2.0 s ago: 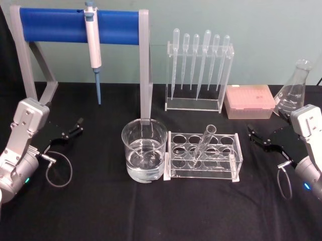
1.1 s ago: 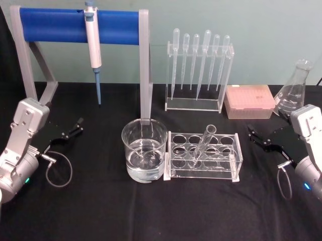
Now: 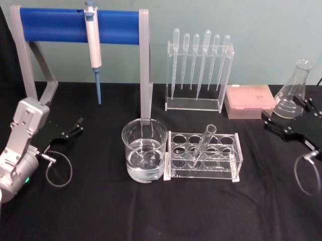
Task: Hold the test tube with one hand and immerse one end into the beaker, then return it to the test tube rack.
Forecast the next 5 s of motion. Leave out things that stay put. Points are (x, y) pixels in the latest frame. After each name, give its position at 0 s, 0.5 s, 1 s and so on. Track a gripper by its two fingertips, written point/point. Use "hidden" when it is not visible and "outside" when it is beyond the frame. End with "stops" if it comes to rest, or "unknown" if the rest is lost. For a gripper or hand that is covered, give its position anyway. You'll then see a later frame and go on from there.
glass test tube: (202, 146) (202, 146) (202, 146) (202, 146) (202, 146) (202, 146) (202, 144) (203, 141) (203, 137) (202, 123) (204, 105)
robot's right gripper: (264, 117)/(294, 100) (255, 165)/(272, 139) (233, 177)/(247, 147) (207, 160)/(222, 133) (194, 151)/(211, 125) (196, 149)/(211, 127) (201, 143)/(207, 133) (203, 141)/(207, 134) (203, 130)/(207, 123) (202, 111)/(206, 104) (203, 90)/(207, 83)

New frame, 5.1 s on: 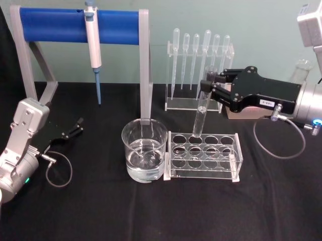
robot's right gripper: (204, 87)/(208, 81) (207, 82)/(211, 75) stops

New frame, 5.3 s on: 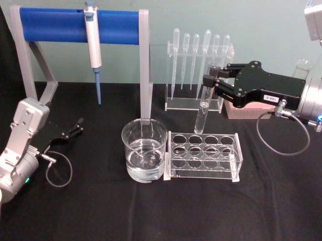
glass test tube: (207, 97) (207, 97) (207, 97) (207, 97) (185, 91) (153, 93) (149, 106) (148, 119) (149, 128) (149, 131) (148, 135)
robot's right gripper: (206, 82)/(211, 76) (206, 82)/(211, 76) (206, 82)/(211, 76) (206, 82)/(211, 76) (182, 75)/(186, 67) (149, 79)/(154, 71) (146, 91)/(150, 84) (145, 108)/(149, 100) (145, 116)/(150, 109) (144, 120)/(148, 113) (144, 127)/(148, 120)

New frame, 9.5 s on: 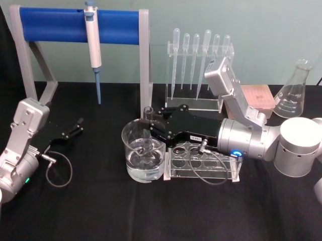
glass test tube: (147, 136) (147, 136) (147, 136) (147, 136) (147, 136) (147, 136) (147, 135) (148, 119) (160, 90) (191, 101) (209, 115)
robot's right gripper: (144, 125)/(148, 118) (144, 125)/(148, 118) (144, 125)/(148, 118) (144, 125)/(148, 118) (144, 125)/(148, 118) (144, 125)/(148, 118) (144, 125)/(148, 118) (146, 107)/(150, 99) (158, 72)/(163, 64) (204, 85)/(209, 77) (211, 103)/(216, 96)

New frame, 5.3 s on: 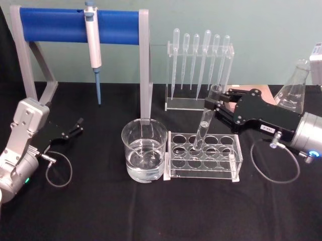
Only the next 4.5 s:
glass test tube: (207, 117) (204, 124) (202, 131) (200, 135) (199, 137) (198, 139) (196, 143) stops
robot's right gripper: (207, 105)/(211, 98) (202, 110)/(206, 103) (200, 119)/(205, 112) (198, 125)/(203, 118) (198, 126)/(203, 119) (193, 130)/(206, 113) (194, 116)/(215, 91) (214, 84)/(242, 68) (239, 93)/(271, 87) (235, 102)/(266, 95)

